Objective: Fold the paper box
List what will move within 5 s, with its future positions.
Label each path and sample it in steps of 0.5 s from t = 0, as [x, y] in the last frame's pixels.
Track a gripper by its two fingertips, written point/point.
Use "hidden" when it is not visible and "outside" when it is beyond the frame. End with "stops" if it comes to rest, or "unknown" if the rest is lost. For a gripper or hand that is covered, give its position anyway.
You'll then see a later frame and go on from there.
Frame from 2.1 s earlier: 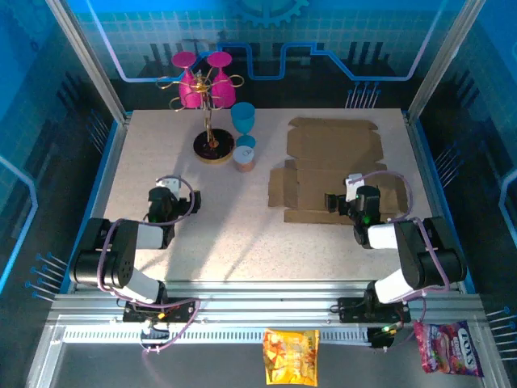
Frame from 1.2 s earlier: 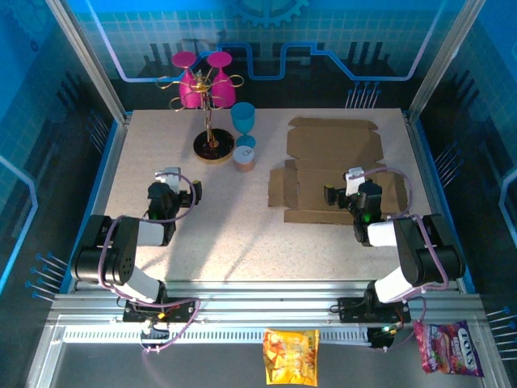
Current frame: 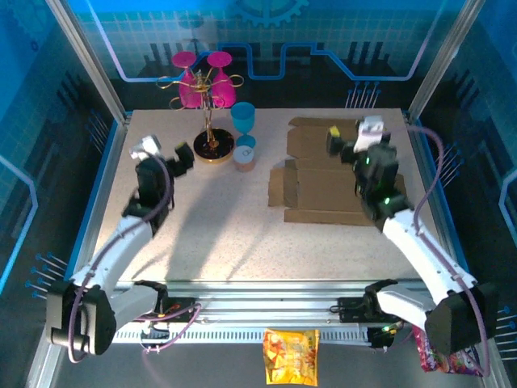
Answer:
brown cardboard box: [336, 173] [336, 173] [336, 173] [337, 172] [337, 171] [337, 167] [337, 165] [336, 162] [335, 156] [361, 135] [352, 147]
robot's left gripper: [154, 158]/[181, 146] [224, 188]/[232, 176] [271, 215]/[277, 201] [280, 208]/[284, 197] [280, 206]/[282, 199] [281, 194]/[281, 194] [283, 185]/[283, 184] [283, 183]/[283, 183] [281, 186]/[282, 179] [240, 164]/[246, 145] [209, 171]/[217, 153]
robot's right gripper: [337, 130]/[371, 129] [330, 158]/[347, 165] [327, 182]/[340, 191] [328, 184]/[339, 194] [327, 186]/[338, 196] [335, 193]/[344, 210] [334, 202]/[336, 220] [332, 195]/[333, 209] [333, 194]/[333, 194] [353, 132]/[353, 133] [362, 96]/[362, 97]

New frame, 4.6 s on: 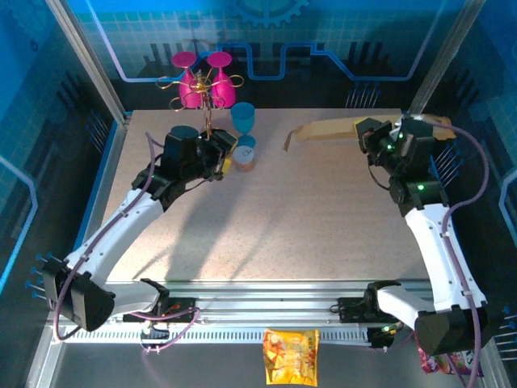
brown cardboard box: [368, 130] [348, 151] [329, 171] [320, 180] [319, 182] [317, 183] [320, 189] stops
robot's left gripper: [230, 161]/[236, 143] [207, 172]/[215, 154] [229, 144]/[235, 129] [269, 139]/[278, 126] [278, 143]/[286, 132] [282, 143]/[285, 140] [281, 152]/[281, 152] stops
robot's right gripper: [358, 123]/[358, 124] [347, 100]/[347, 100] [320, 134]/[320, 135] [320, 139]/[320, 139] [318, 139]/[318, 139] [316, 139]/[316, 140] [320, 140]/[320, 152] [318, 136]/[317, 146] [323, 146]/[322, 159] [318, 136]/[317, 146] [316, 141]/[315, 145]

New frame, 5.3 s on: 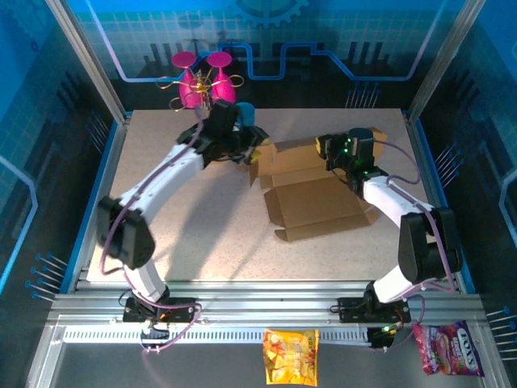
robot's left gripper: [259, 153]/[266, 141] [235, 191]/[235, 190] [254, 185]/[255, 181] [262, 182]/[263, 175] [267, 188]/[269, 178] [259, 202]/[265, 193] [237, 203]/[249, 193] [238, 178]/[252, 171] [239, 167]/[251, 162] [250, 166]/[255, 165] [249, 172]/[261, 166]
robot's right gripper: [317, 140]/[317, 140] [326, 132]/[326, 132] [328, 133]/[328, 133] [327, 133]/[327, 134] [327, 135]/[327, 135] [324, 139]/[324, 139] [322, 141]/[322, 142] [317, 148]/[317, 149] [316, 148]/[316, 148] [315, 146]/[315, 146] [313, 143]/[313, 143]

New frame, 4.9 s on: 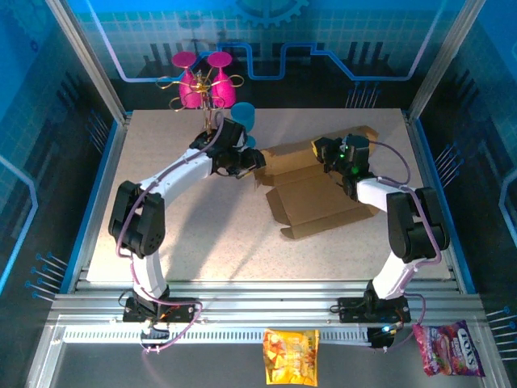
robot's left gripper: [252, 171]/[262, 166] [226, 156]/[232, 154] [243, 172]/[251, 171] [251, 176]/[260, 175] [263, 175]/[272, 175] [263, 176]/[274, 177] [264, 178]/[276, 178] [269, 175]/[280, 174] [267, 176]/[281, 176] [267, 175]/[280, 175] [267, 171]/[280, 170]

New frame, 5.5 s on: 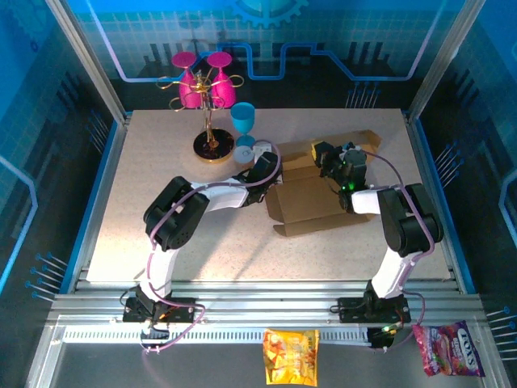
brown cardboard box: [320, 183] [320, 182] [319, 181] [319, 180] [306, 189] [296, 197] [295, 200] [294, 199] [293, 197] [296, 194] [298, 188]
robot's left gripper: [270, 167]/[273, 167] [270, 167]/[271, 167] [270, 165]/[275, 164] [268, 165]/[269, 164] [252, 168]/[254, 168] [246, 170]/[247, 169] [246, 171]/[248, 171] [247, 169]/[248, 169] [246, 168]/[247, 168] [247, 166]/[248, 166] [245, 159]/[246, 158]
robot's right gripper: [313, 145]/[313, 145] [313, 144]/[313, 144] [314, 143]/[314, 143] [314, 142]/[314, 153] [348, 137]/[351, 151] [350, 132]/[356, 145] [340, 141]/[347, 154] [337, 143]/[343, 154] [336, 144]/[339, 151] [337, 140]/[337, 141] [355, 146]/[360, 156]

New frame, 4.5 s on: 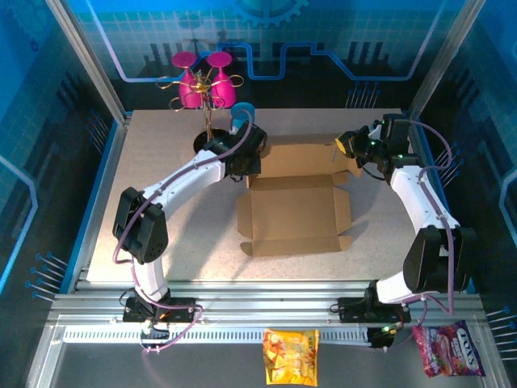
brown cardboard box: [296, 194] [298, 188] [300, 184] [299, 185] [293, 183] [297, 181] stops
robot's left gripper: [247, 166]/[248, 166] [245, 159]/[246, 159] [245, 156]/[247, 156] [245, 156]/[246, 156] [243, 155]/[244, 154] [245, 154]/[246, 153] [245, 154]/[246, 154] [245, 154]/[246, 154] [245, 148]/[247, 148] [245, 156]/[246, 156] [245, 155]/[246, 155]
robot's right gripper: [337, 140]/[337, 141] [355, 145]/[360, 156] [344, 169]/[352, 179] [337, 154]/[344, 160] [319, 160]/[327, 166] [331, 142]/[344, 149] [329, 134]/[343, 140] [335, 135]/[345, 139] [330, 135]/[345, 141] [324, 127]/[338, 132] [328, 127]/[340, 130]

